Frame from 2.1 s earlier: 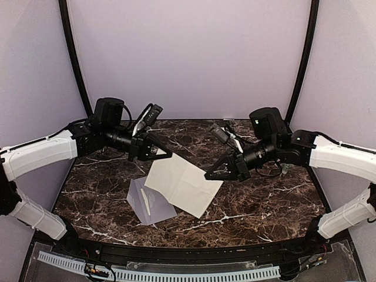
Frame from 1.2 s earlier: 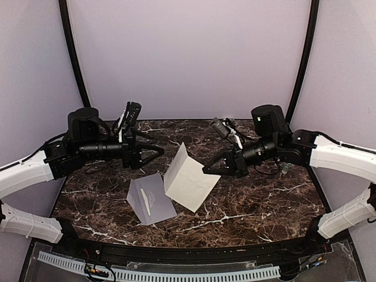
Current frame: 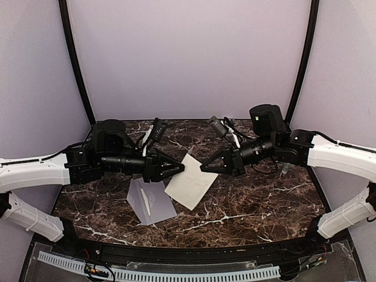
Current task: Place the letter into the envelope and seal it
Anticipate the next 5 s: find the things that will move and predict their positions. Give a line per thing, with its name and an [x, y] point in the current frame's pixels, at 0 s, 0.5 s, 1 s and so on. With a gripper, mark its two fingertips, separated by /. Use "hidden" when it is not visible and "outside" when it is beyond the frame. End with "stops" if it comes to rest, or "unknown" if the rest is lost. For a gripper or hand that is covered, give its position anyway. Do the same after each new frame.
cream paper letter: [191, 181] [190, 182] [188, 181] [187, 185] [192, 200] [192, 200] [191, 199] [192, 199] [194, 196] [198, 192] [202, 188]
robot's left gripper: [180, 163]/[184, 168] [184, 166]/[186, 168] [185, 165]/[185, 165] [184, 169]/[185, 169] [191, 183]/[191, 183] [191, 184]/[191, 185] [191, 182]/[191, 187] [190, 181]/[190, 181] [188, 182]/[188, 183] [185, 183]/[185, 185] [182, 183]/[183, 186]
robot's right gripper: [201, 169]/[201, 169] [200, 168]/[200, 168] [200, 167]/[200, 167] [203, 167]/[205, 158] [192, 168]/[191, 160] [190, 177]/[189, 173] [190, 177]/[190, 177] [193, 173]/[193, 172] [194, 170]/[194, 169] [198, 164]/[198, 164] [204, 160]/[204, 160]

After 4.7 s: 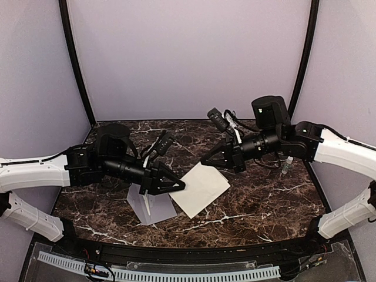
cream paper letter: [199, 190] [203, 188] [206, 188] [207, 191] [207, 195] [206, 193] [205, 187] [203, 182] [195, 134] [187, 121] [187, 116]
robot's left gripper: [183, 183]/[184, 187] [182, 183]/[183, 187] [181, 185]/[181, 187] [180, 186]/[180, 186] [180, 191]/[180, 192] [183, 200]/[183, 201] [183, 202]/[183, 202] [171, 170]/[177, 182] [166, 141]/[171, 149] [176, 129]/[178, 135] [179, 127]/[179, 129]
robot's right gripper: [202, 161]/[202, 161] [208, 159]/[208, 159] [210, 158]/[210, 158] [212, 157]/[212, 157] [211, 166]/[214, 154] [206, 183]/[206, 172] [208, 195]/[207, 192] [207, 173]/[207, 173] [207, 123]/[207, 123] [202, 114]/[202, 114] [203, 110]/[203, 110]

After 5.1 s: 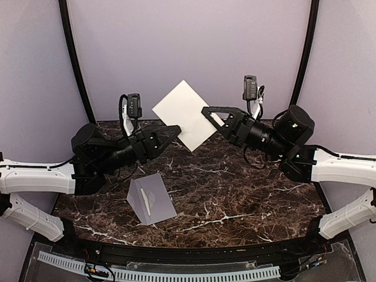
cream paper letter: [187, 116] [189, 116] [191, 119] [179, 144] [156, 182] [143, 190] [131, 198] [128, 199] [132, 199] [136, 200] [143, 202]
robot's left gripper: [180, 127]/[180, 128] [181, 126]/[181, 126] [183, 127]/[183, 127] [176, 142]/[177, 142] [151, 184]/[151, 183] [134, 192]/[134, 192] [125, 198]/[126, 198] [122, 199]/[123, 199] [125, 200]/[125, 199] [128, 202]/[129, 202] [133, 202]/[133, 202]
robot's right gripper: [203, 110]/[203, 110] [203, 110]/[203, 110] [207, 112]/[209, 110] [230, 113]/[239, 109] [214, 145]/[227, 142] [206, 157]/[220, 154] [198, 170]/[213, 167] [191, 178]/[206, 174] [185, 182]/[200, 179] stops

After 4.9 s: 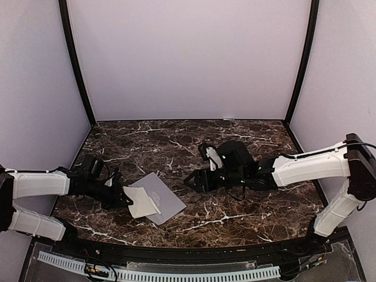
cream paper letter: [140, 202] [149, 202] [146, 193] [141, 196] [140, 201] [143, 202] [148, 199] [155, 190] [152, 186] [151, 187] [153, 194]
gray envelope: [155, 199] [165, 202] [169, 203] [169, 203] [169, 204] [171, 204] [174, 202] [178, 200] stops
robot's left gripper: [132, 203]/[132, 202] [140, 207]/[141, 206] [141, 191]/[141, 191] [134, 198]/[135, 197] [133, 203]/[133, 202] [133, 206]/[133, 206] [139, 203]/[139, 202] [147, 190]/[147, 190] [145, 180]/[145, 180] [143, 191]/[143, 190] [146, 199]/[146, 199]
robot's right gripper: [185, 182]/[199, 179] [190, 181]/[205, 179] [188, 184]/[203, 181] [181, 184]/[196, 181] [179, 193]/[192, 189] [180, 198]/[191, 195] [186, 204]/[197, 202] [187, 209]/[198, 207] [189, 200]/[201, 198] [189, 202]/[202, 201] [186, 203]/[200, 201]

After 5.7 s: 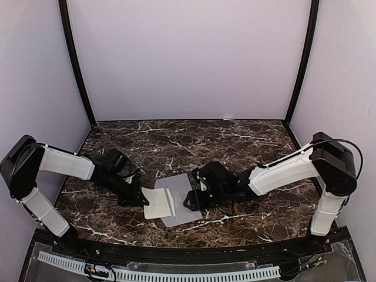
robot's right gripper: [184, 204]/[197, 203] [183, 204]/[195, 202] [184, 204]/[195, 203] [186, 207]/[196, 207] [184, 201]/[190, 202] [187, 201]/[187, 201] [190, 203]/[190, 203] [190, 204]/[191, 204] stops

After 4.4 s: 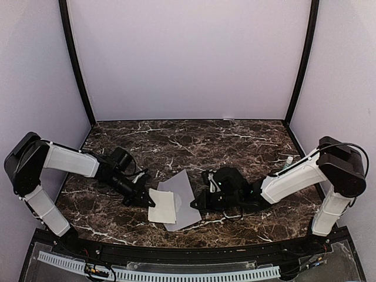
robot's left gripper: [154, 206]/[154, 206] [152, 209]/[153, 208] [153, 208]/[153, 208] [155, 207]/[156, 206] [158, 201]/[158, 200] [158, 197]/[159, 197] [160, 195]/[160, 194] [154, 202]/[157, 198] [156, 201]/[156, 200] [157, 198]/[157, 198] [157, 201]/[157, 201]

